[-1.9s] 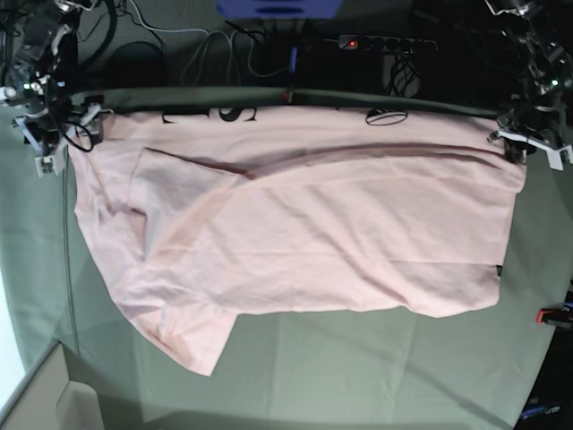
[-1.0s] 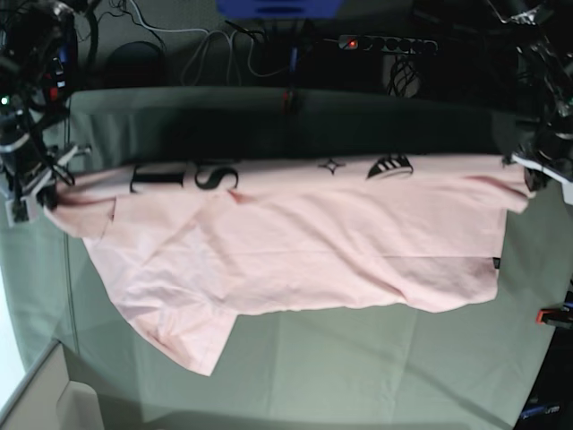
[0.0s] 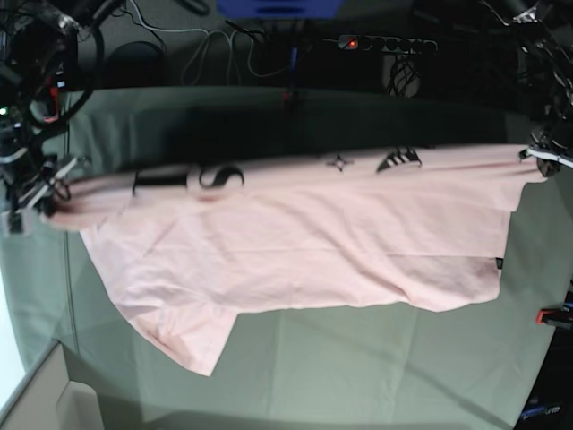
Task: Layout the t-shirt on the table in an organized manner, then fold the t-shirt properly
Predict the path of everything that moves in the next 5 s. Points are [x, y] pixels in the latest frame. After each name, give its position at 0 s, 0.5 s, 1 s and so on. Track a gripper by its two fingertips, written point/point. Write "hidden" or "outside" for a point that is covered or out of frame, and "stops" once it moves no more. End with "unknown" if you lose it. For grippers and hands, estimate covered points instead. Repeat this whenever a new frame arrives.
pink t-shirt: [284, 237] [281, 232] [275, 206] [274, 203] [273, 199] stops
robot's left gripper: [548, 169]/[547, 169] [551, 170]/[550, 171] [537, 143]/[536, 144] [523, 127]/[509, 132] [559, 207]/[538, 216] [521, 281]/[500, 290] [515, 263]/[497, 276] [497, 253]/[476, 262] [513, 276]/[493, 288] [486, 278]/[466, 289] [504, 269]/[484, 280]
robot's right gripper: [48, 200]/[45, 200] [59, 177]/[57, 178] [84, 107]/[83, 107] [77, 116]/[57, 118] [52, 166]/[31, 166] [54, 192]/[33, 192] [56, 181]/[36, 180] [56, 182]/[36, 181] [61, 187]/[41, 187] stops

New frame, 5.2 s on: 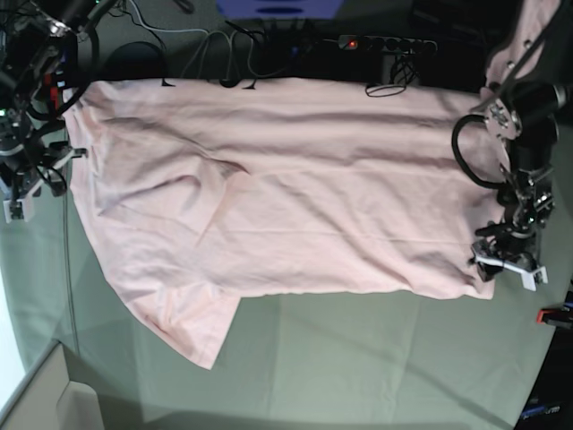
pink t-shirt: [272, 197] [272, 197] [272, 197] [272, 197] [272, 197] [273, 190] [275, 182] [277, 173] stops
robot's left gripper: [504, 265]/[484, 275] [504, 250]/[484, 260] [496, 256]/[494, 257] [492, 261]/[491, 262] [492, 261]/[490, 262] [495, 264]/[493, 265] [514, 250]/[512, 251] [511, 211]/[510, 211] [550, 208]/[531, 220] [514, 230]/[497, 242] [494, 232]/[489, 236]
robot's right gripper: [60, 187]/[39, 188] [51, 207]/[30, 207] [94, 257]/[76, 258] [123, 261]/[106, 261] [136, 251]/[129, 252] [109, 237]/[108, 237] [103, 231]/[102, 231] [119, 171]/[118, 171] [110, 189]/[85, 196] [108, 197]/[83, 204] [110, 228]/[85, 232]

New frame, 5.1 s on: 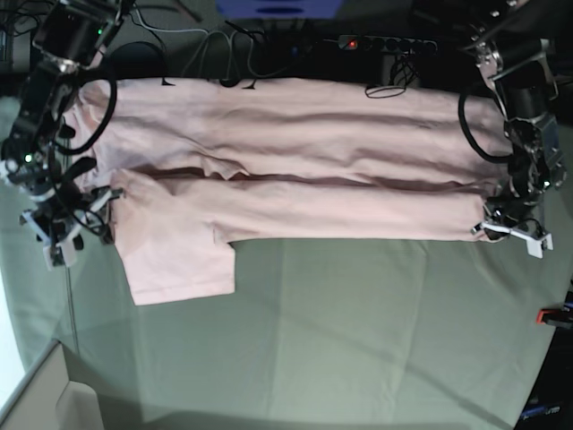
pink t-shirt: [277, 172] [277, 172] [279, 176] [288, 190] [285, 183] [283, 177] [281, 171] stops
robot's left gripper: [493, 233]/[492, 234] [497, 233]/[496, 234] [498, 240]/[497, 240] [518, 298]/[517, 298] [518, 283]/[517, 284] [524, 226]/[523, 226] [519, 181]/[518, 182] [520, 171]/[513, 175] [521, 168]/[509, 176] stops
robot's right gripper: [109, 237]/[81, 242] [131, 225]/[103, 234] [123, 223]/[121, 224] [113, 301]/[111, 302] [110, 267]/[107, 268] [118, 204]/[115, 205] [120, 176]/[118, 177] [131, 149]/[128, 150] [106, 170]/[84, 176] [144, 241]/[116, 249] [136, 243]/[111, 249]

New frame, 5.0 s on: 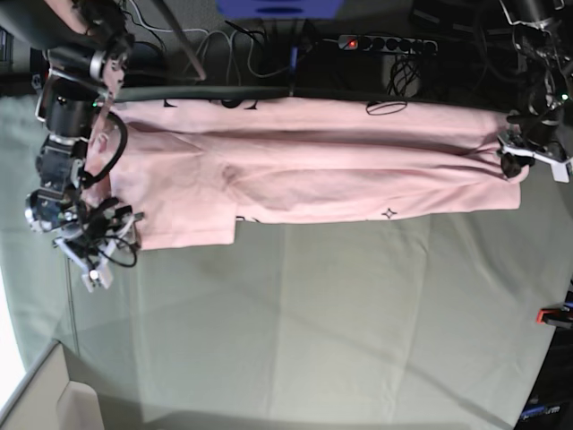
robot's left gripper: [521, 165]/[508, 173] [521, 167]/[508, 174] [521, 166]/[508, 173] [521, 166]/[509, 173] [522, 167]/[510, 174] [523, 167]/[509, 175] [532, 160]/[507, 174] [530, 160]/[506, 174] [527, 152]/[510, 163] [506, 158]/[504, 159] [503, 186]/[500, 187]
robot's right gripper: [136, 243]/[111, 249] [149, 230]/[140, 231] [112, 228]/[110, 228] [86, 169]/[85, 169] [107, 156]/[91, 158] [81, 181]/[52, 181] [145, 146]/[118, 149] stops

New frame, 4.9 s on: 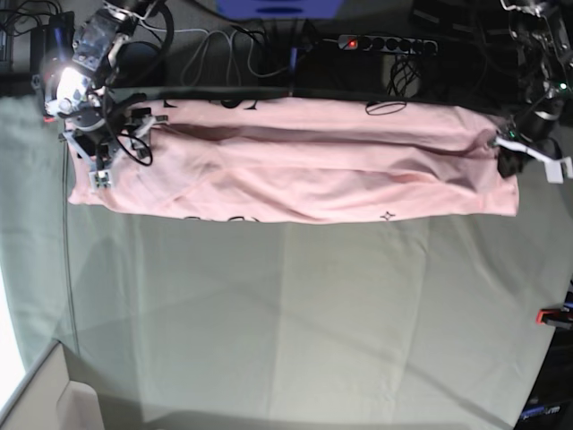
pink t-shirt: [288, 161] [269, 161] [252, 161] [240, 161] [235, 160] stops
robot's left gripper: [505, 174]/[502, 174] [456, 201]/[453, 201] [347, 190]/[343, 188] [293, 163]/[289, 160] [272, 176]/[269, 173] [260, 174]/[250, 164] [285, 207]/[268, 192] [285, 165]/[276, 156] [246, 149]/[240, 139] [411, 212]/[401, 207] [482, 207]/[472, 205]
robot's right gripper: [145, 149]/[119, 152] [146, 149]/[119, 152] [145, 148]/[119, 151] [146, 148]/[119, 151] [146, 148]/[119, 151] [145, 148]/[119, 151] [136, 153]/[109, 156] [111, 168]/[82, 172] [92, 162]/[62, 162] [103, 148]/[71, 144] [122, 150]/[102, 148]

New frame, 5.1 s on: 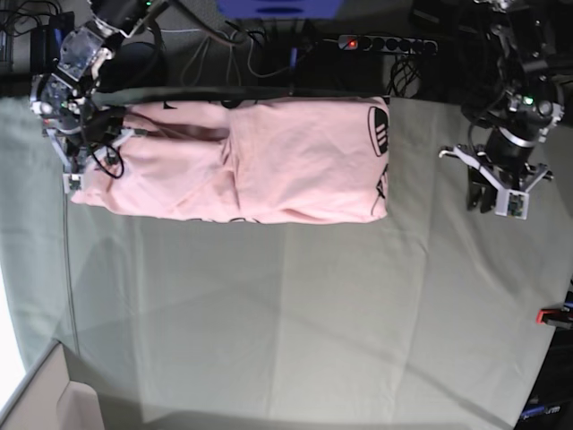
pink t-shirt: [233, 160] [229, 159] [227, 159] [228, 159] [236, 159] [264, 160] [285, 163] [293, 164] [297, 163] stops
robot's left gripper: [480, 207]/[470, 205] [500, 198]/[490, 197] [502, 199]/[492, 198] [501, 199]/[491, 198] [501, 199]/[491, 198] [504, 204]/[494, 203] [539, 196]/[530, 196] [543, 193]/[534, 193] stops
robot's right gripper: [122, 152]/[112, 151] [90, 160]/[87, 160] [101, 151]/[98, 151] [124, 168]/[121, 169] [136, 174]/[133, 174] [248, 158]/[246, 160] [302, 164]/[299, 167] [328, 171]/[326, 174] [350, 164]/[347, 168] [376, 165]/[356, 196] [324, 161]/[303, 189]

